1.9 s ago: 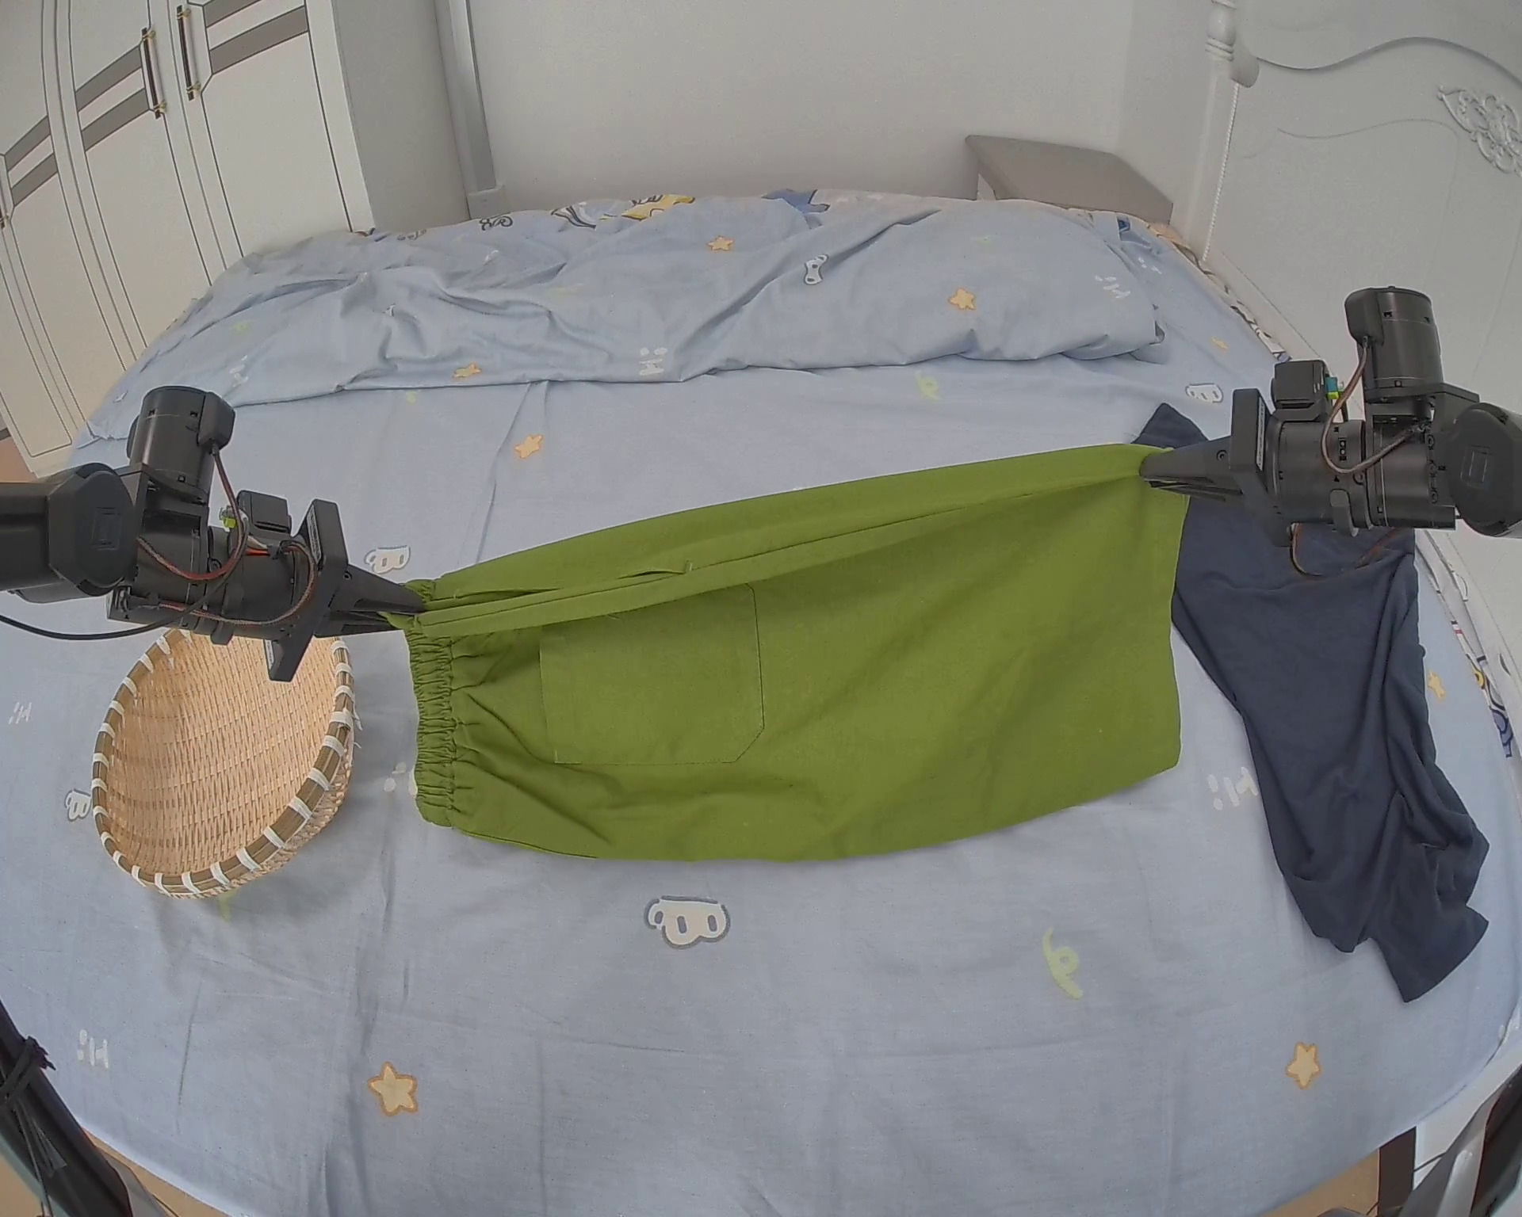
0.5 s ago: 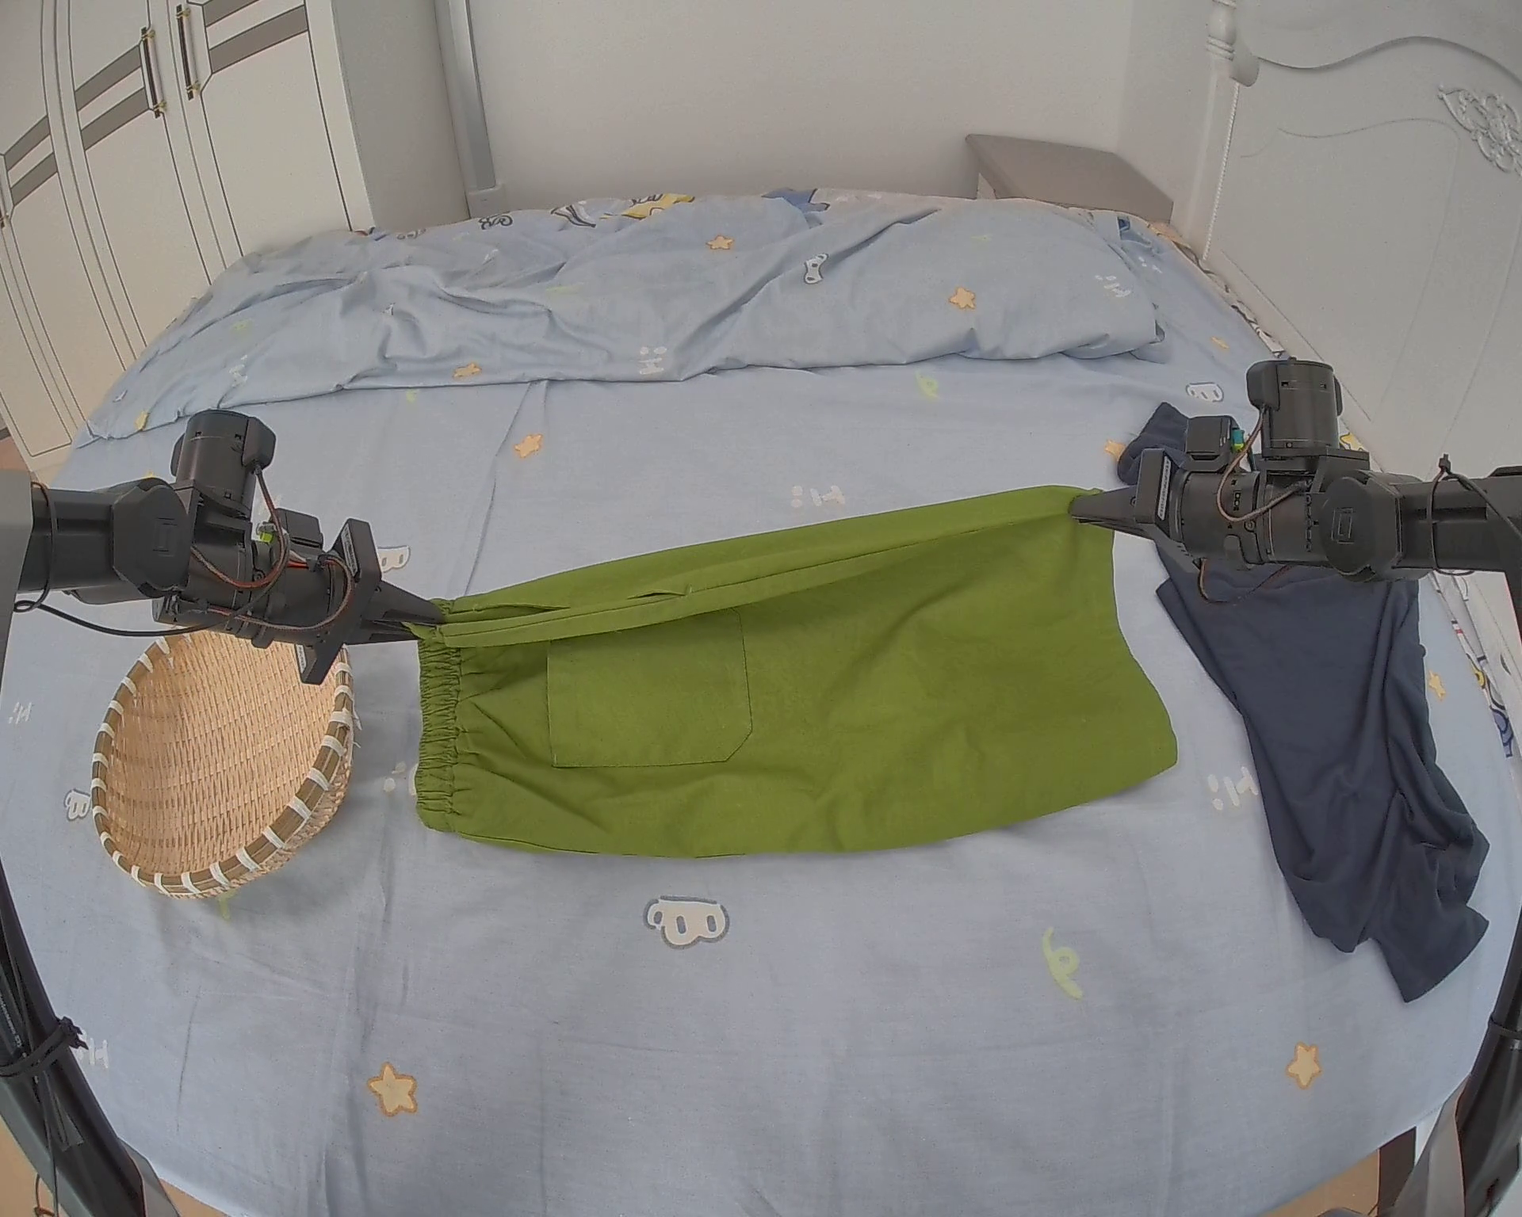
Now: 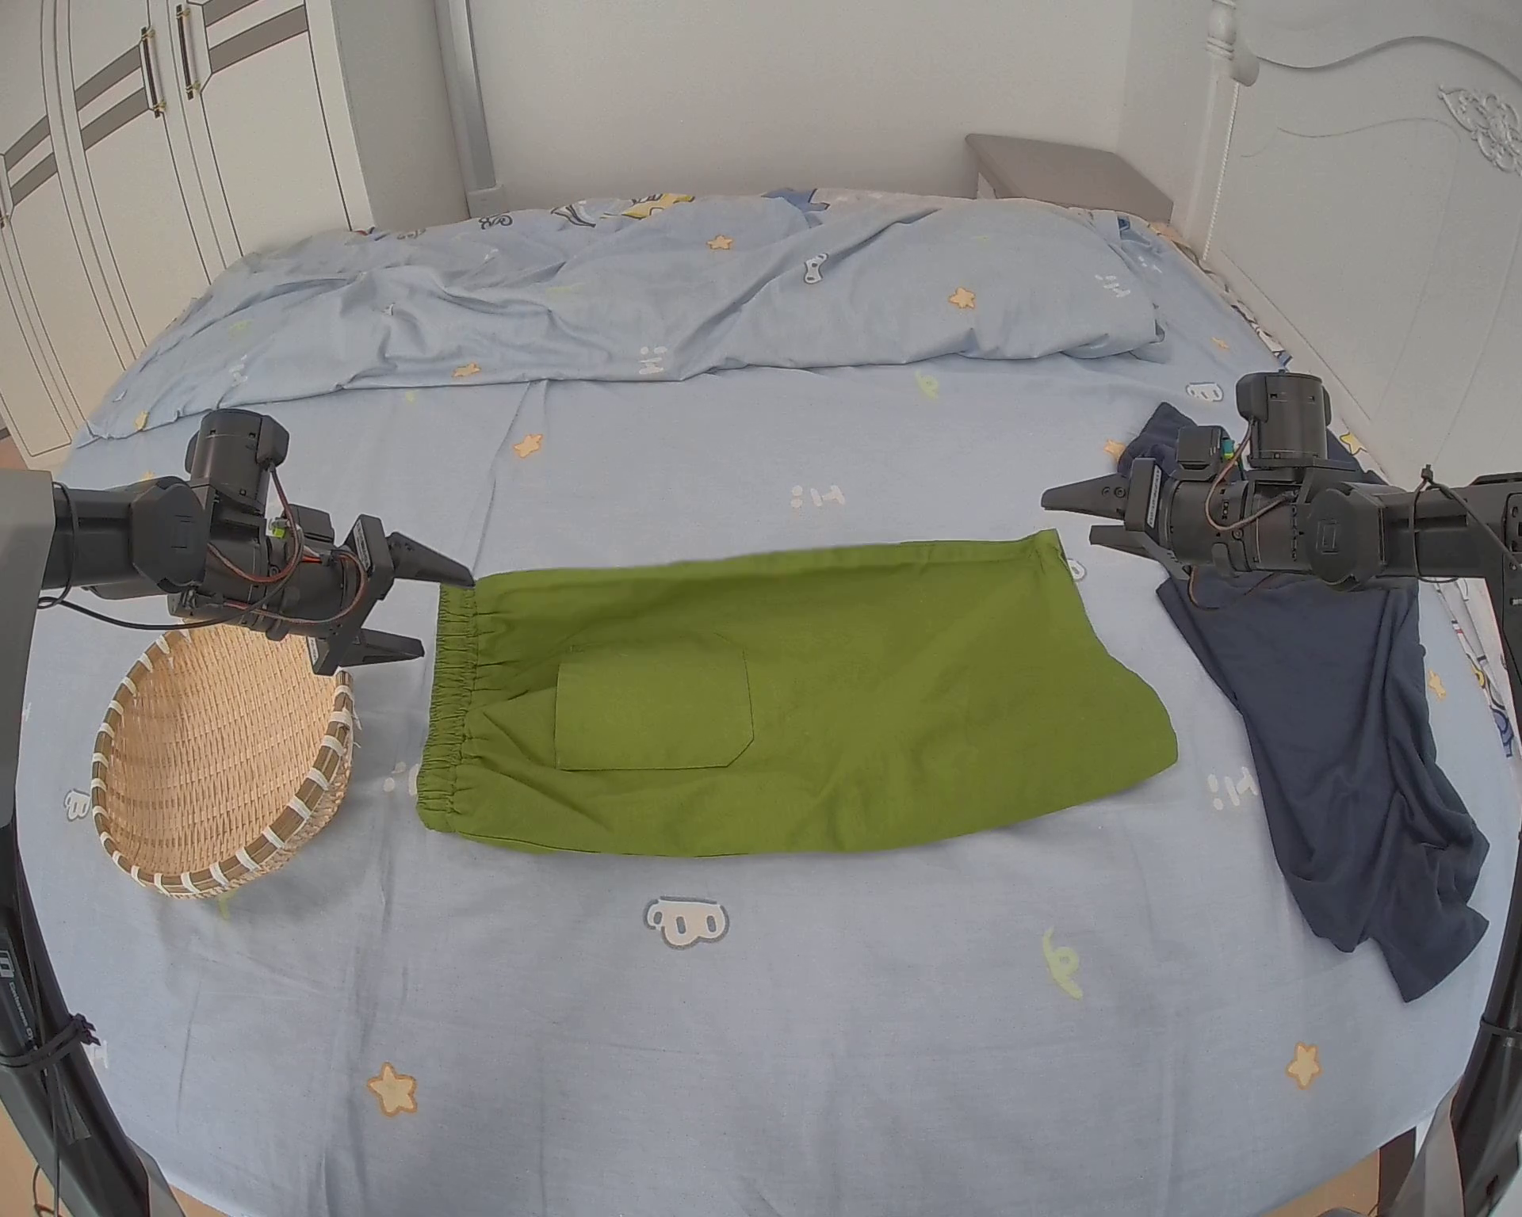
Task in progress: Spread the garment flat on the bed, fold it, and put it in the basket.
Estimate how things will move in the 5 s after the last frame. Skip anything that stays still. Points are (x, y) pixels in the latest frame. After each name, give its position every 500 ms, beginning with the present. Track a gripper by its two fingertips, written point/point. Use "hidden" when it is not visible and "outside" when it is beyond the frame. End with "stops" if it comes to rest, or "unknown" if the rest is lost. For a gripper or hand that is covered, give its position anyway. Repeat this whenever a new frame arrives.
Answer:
robot's left gripper: (416, 641)/(463, 575) (423, 635)/(486, 553) (465, 605)/(532, 524) (471, 602)/(526, 519) (450, 627)/(505, 536) (405, 708)/(466, 646) (441, 753)/(507, 703) (442, 772)/(517, 740) (460, 748)/(533, 711) (450, 744)/(520, 704) (485, 721)/(522, 681)
robot's right gripper: (1039, 504)/(1085, 538) (1022, 558)/(1081, 597) (1047, 609)/(1102, 645) (1064, 611)/(1117, 650) (1078, 600)/(1130, 640) stops

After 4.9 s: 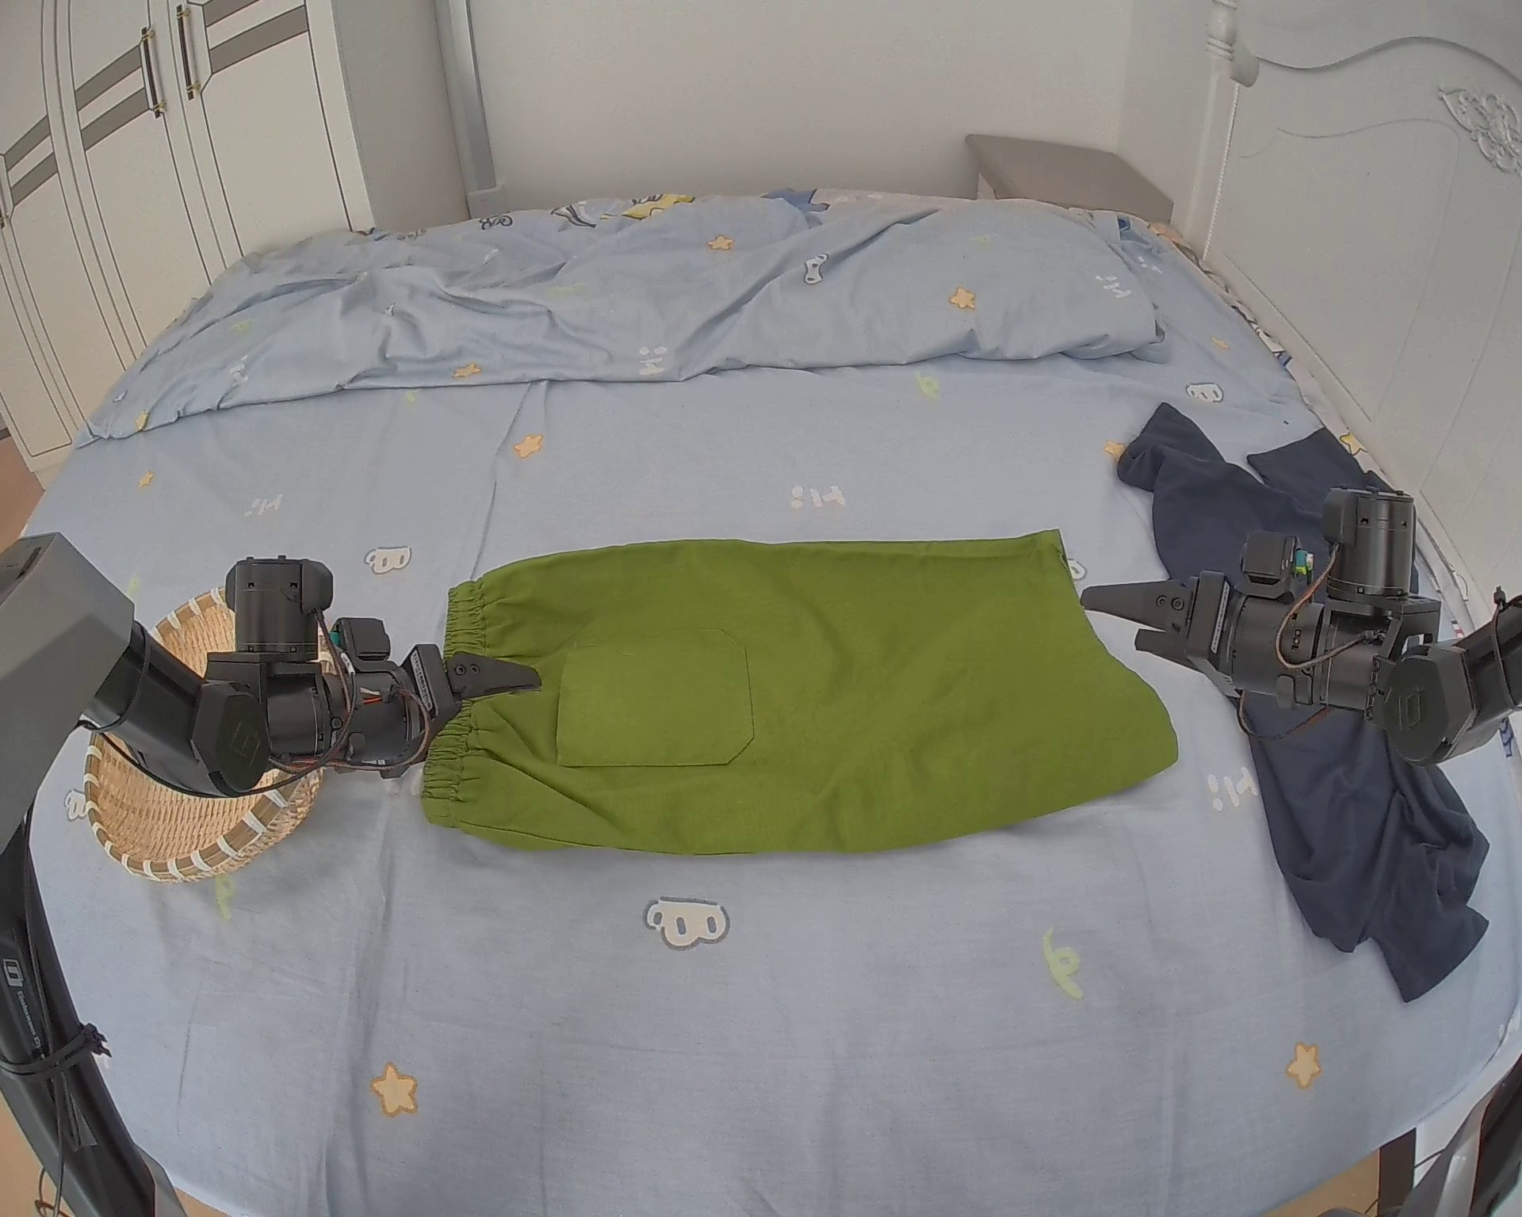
green shorts: (782, 694) (780, 695) (778, 696) (778, 696) (778, 696) (778, 696) (785, 698) (799, 738) (806, 896) (795, 1010) (780, 1016)
robot's left gripper: (475, 728)/(529, 674) (495, 711)/(503, 702) (488, 708)/(497, 698) (487, 703)/(495, 693) (487, 703)/(496, 693) (487, 702)/(496, 692) (485, 702)/(494, 692) (461, 740)/(471, 729) (436, 946)/(447, 939) (430, 1044)/(441, 1042) (420, 1060)/(432, 1058)
robot's right gripper: (1077, 603)/(1129, 641) (1086, 597)/(1138, 638) (1089, 607)/(1148, 643) (1060, 623)/(1110, 657) (1019, 658)/(1070, 688) (1048, 671)/(1065, 685) (1071, 649)/(1075, 653) (1108, 644)/(1111, 649) (1149, 828)/(1152, 832) (1145, 956)/(1148, 957) (1123, 949)/(1133, 953)

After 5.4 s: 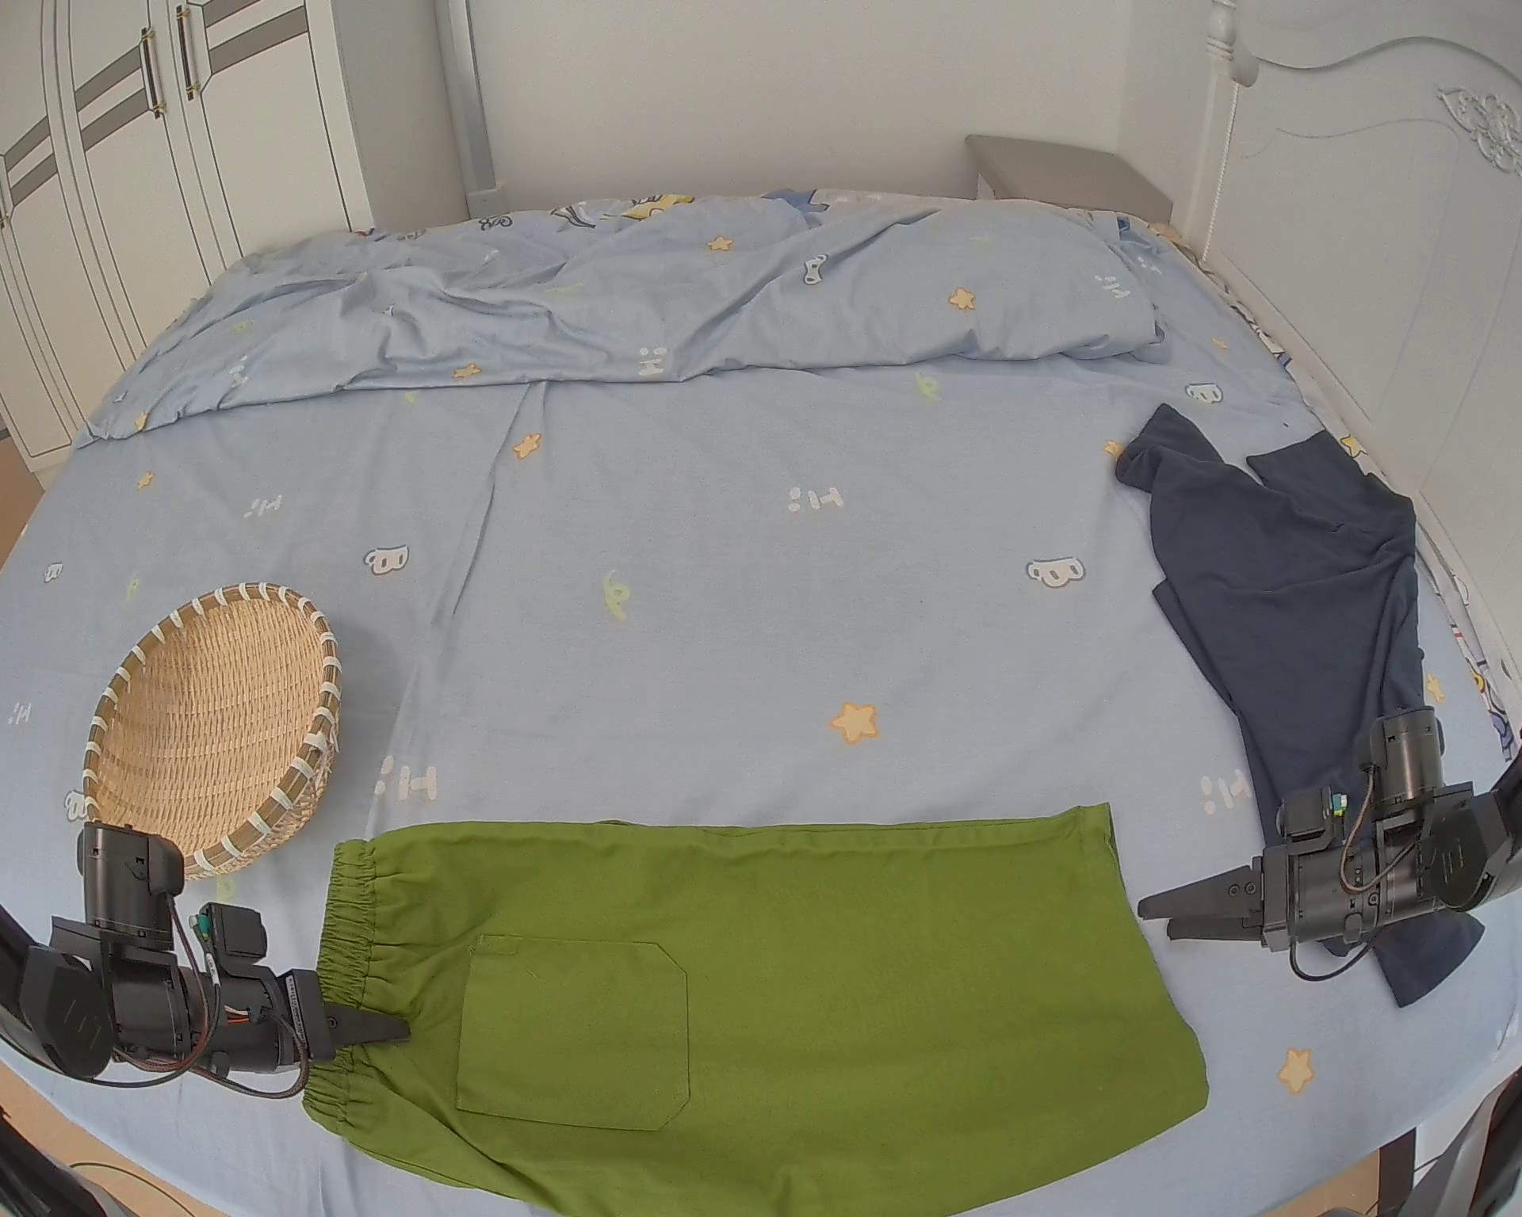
green shorts: (752, 1010) (692, 998) (639, 984) (596, 966) (587, 952) (669, 962) (731, 975) (745, 986) (760, 998) stops
robot's left gripper: (385, 1021)/(396, 1018) (340, 998)/(352, 994) (234, 875)/(247, 869) (198, 836)/(212, 830) (297, 838)/(316, 834) (524, 902)/(553, 903) (711, 943)/(744, 942) (770, 968)/(880, 957) (740, 944)/(919, 891) (538, 972)/(631, 959) (533, 1011)/(605, 1000)
robot's right gripper: (1136, 911)/(1163, 930) (1188, 858)/(1203, 878) (1218, 747)/(1227, 775) (1232, 727)/(1238, 756) (1232, 731)/(1238, 759) (1230, 732)/(1238, 760) (1224, 739)/(1233, 767) (1218, 745)/(1228, 773) (1217, 746)/(1227, 773) (1211, 759)/(1218, 782) (1204, 776)/(1212, 791)

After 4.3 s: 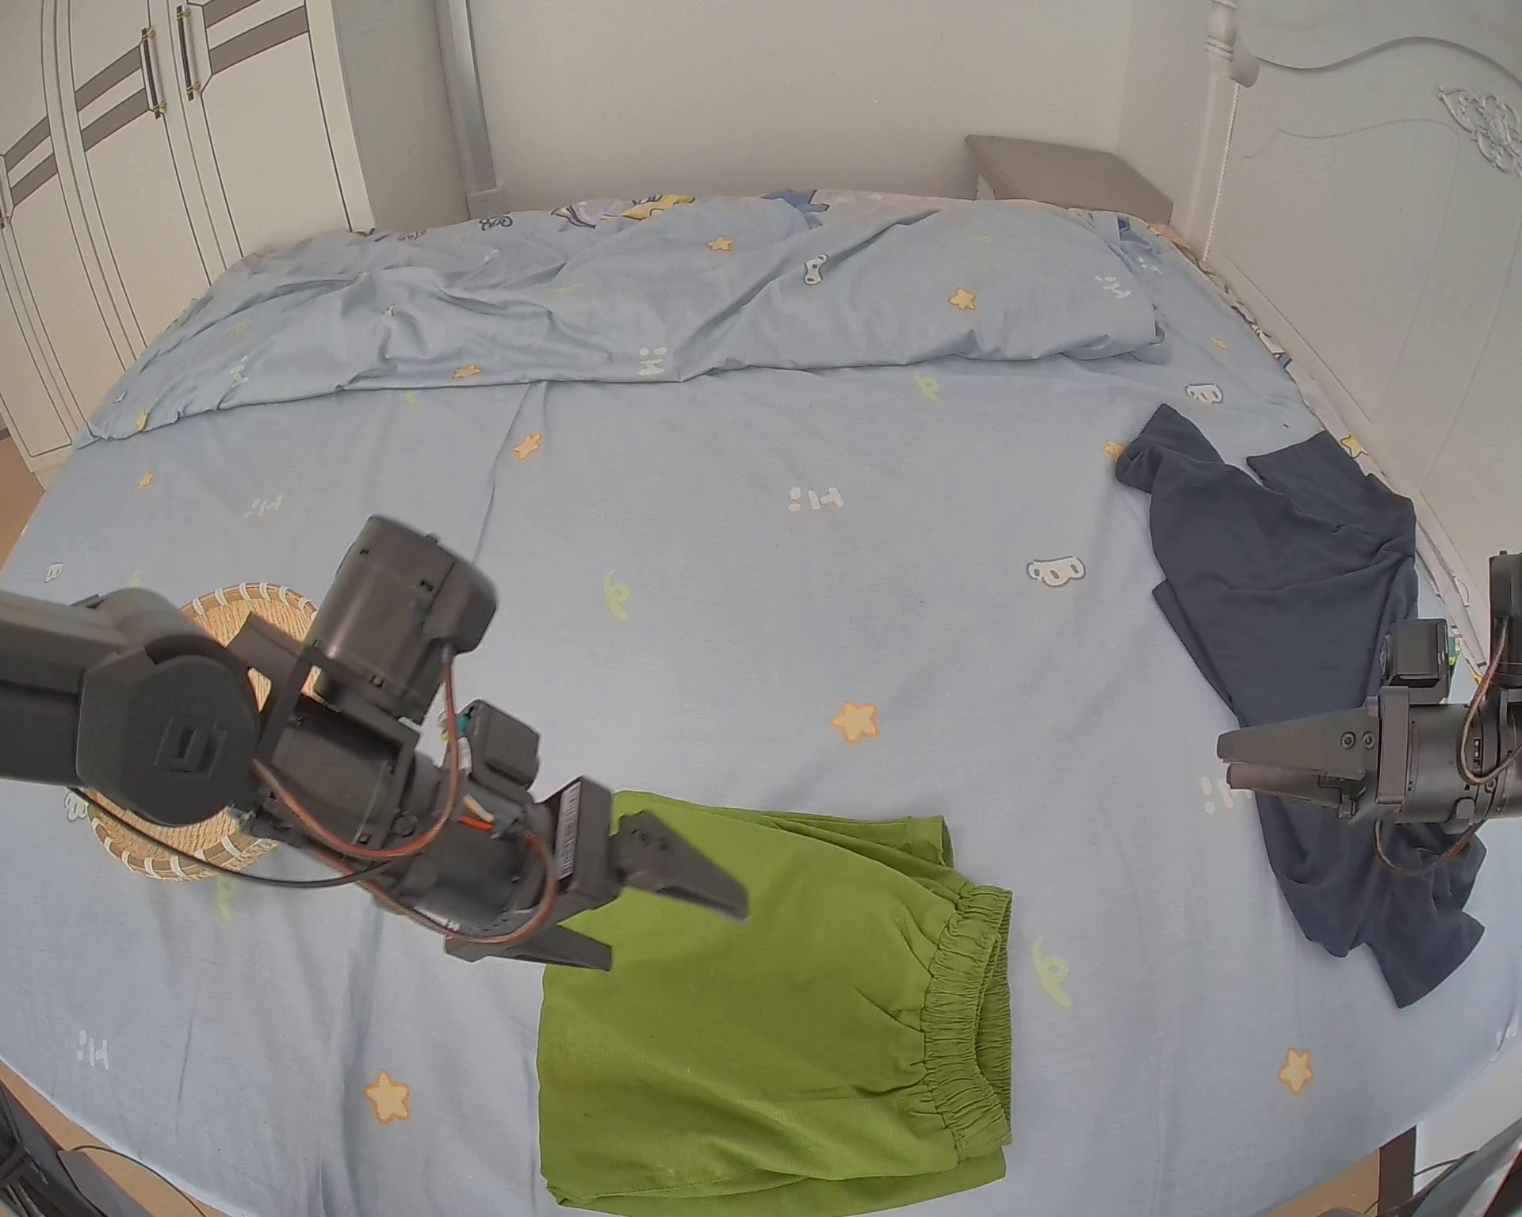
green shorts: (768, 1005) (768, 1005) (768, 1005) (769, 1005) (764, 996) (718, 957) (656, 905) (598, 849) (558, 781) (519, 713) (468, 684)
woven wicker basket: (212, 730) (212, 730) (212, 730) (212, 730) (212, 730) (217, 731) (244, 738) (275, 746) (317, 759) (360, 772) (389, 770)
robot's left gripper: (611, 945)/(740, 890) (512, 993)/(584, 979) (568, 1021)/(643, 1009) (621, 1011)/(697, 985) (661, 1007)/(668, 1005) (618, 933)/(625, 928) (549, 832)/(556, 827) (544, 814)/(551, 808) (549, 817)/(556, 814) (514, 726)/(521, 725) (340, 537)/(346, 534)
robot's right gripper: (1214, 750)/(1222, 776) (1204, 773)/(1213, 791) (1201, 780)/(1210, 795) (1197, 785)/(1207, 799) (1201, 775)/(1211, 791) (1231, 696)/(1236, 732) (1265, 655)/(1267, 703) stops

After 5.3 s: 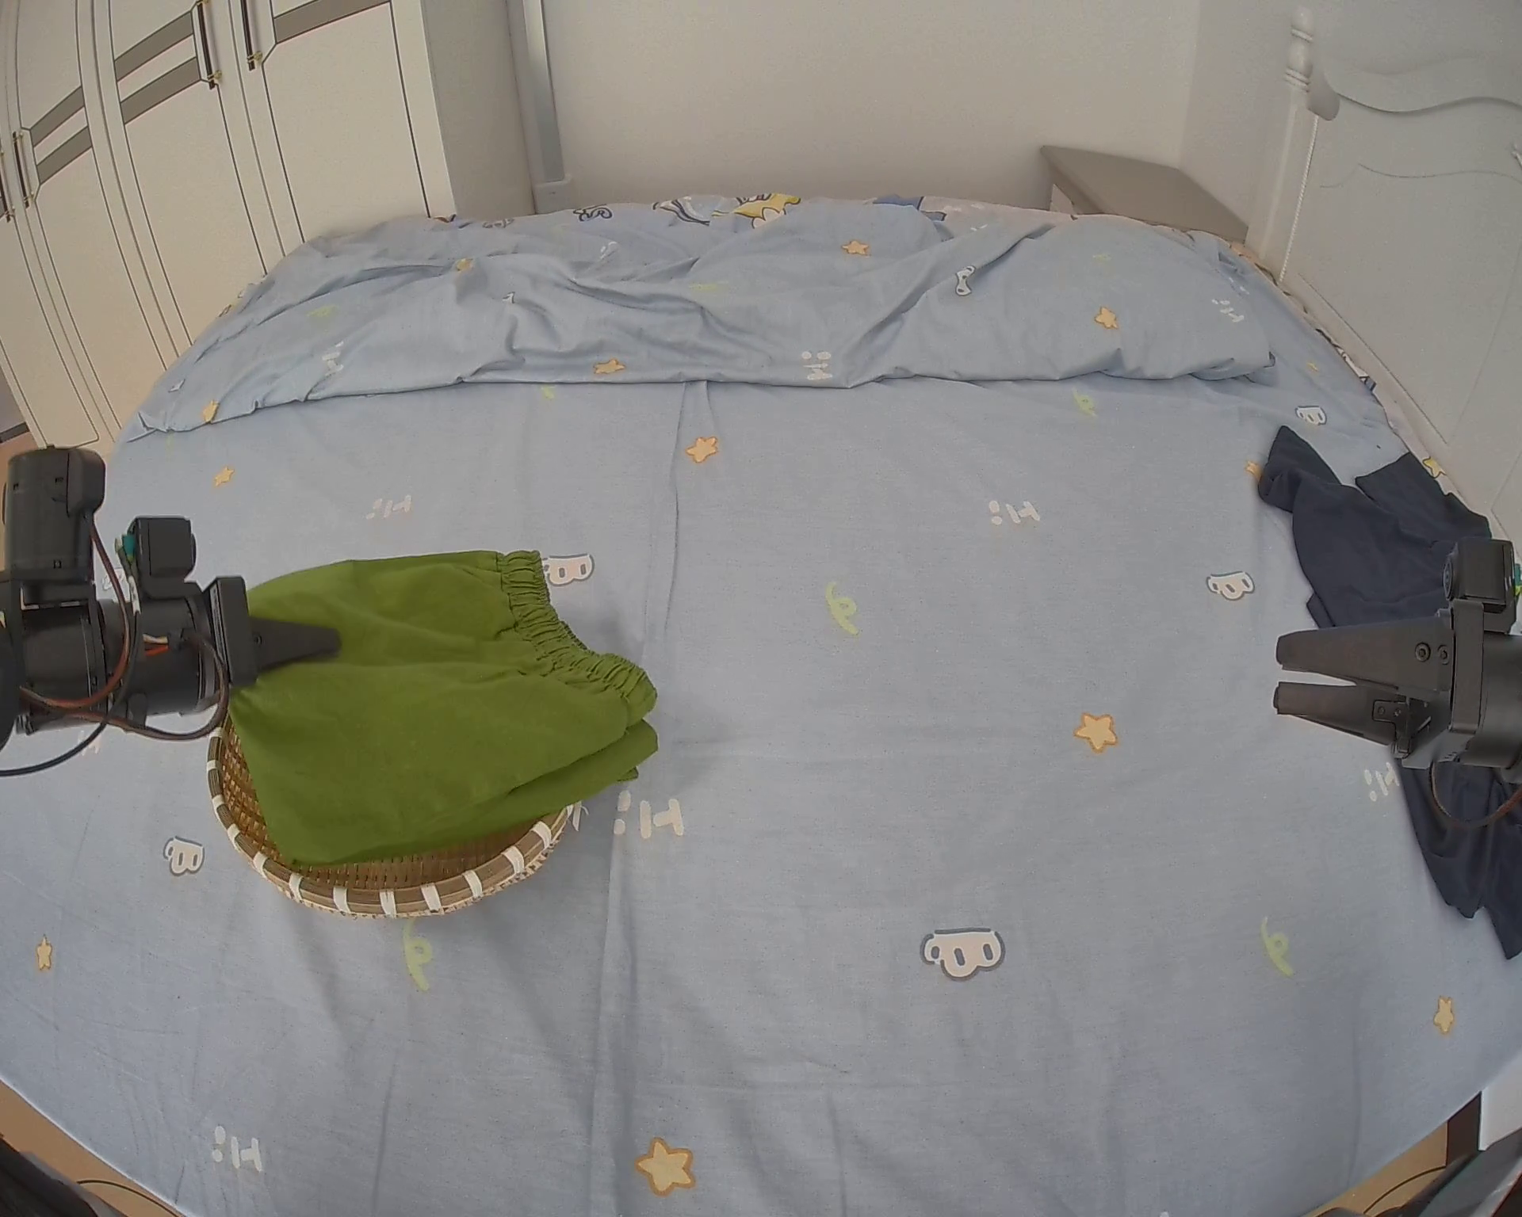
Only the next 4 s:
green shorts: (428, 701) (419, 742) stops
robot's left gripper: (321, 636)/(327, 632) (314, 750)/(320, 746) (338, 781)/(345, 776) (264, 830)/(350, 785) (143, 775)/(237, 721) (56, 942)/(120, 933) (106, 1089)/(181, 1143) (50, 1001)/(149, 1055) (69, 1019)/(179, 1082)
robot's right gripper: (1274, 654)/(1271, 699) (1267, 671)/(1261, 711) (1262, 680)/(1256, 718) (1262, 680)/(1256, 718) (1366, 736)/(1328, 736) (1422, 1116)/(1402, 997) outside/(1384, 1117) (1427, 1045)/(1486, 980) (1432, 1020)/(1510, 967)

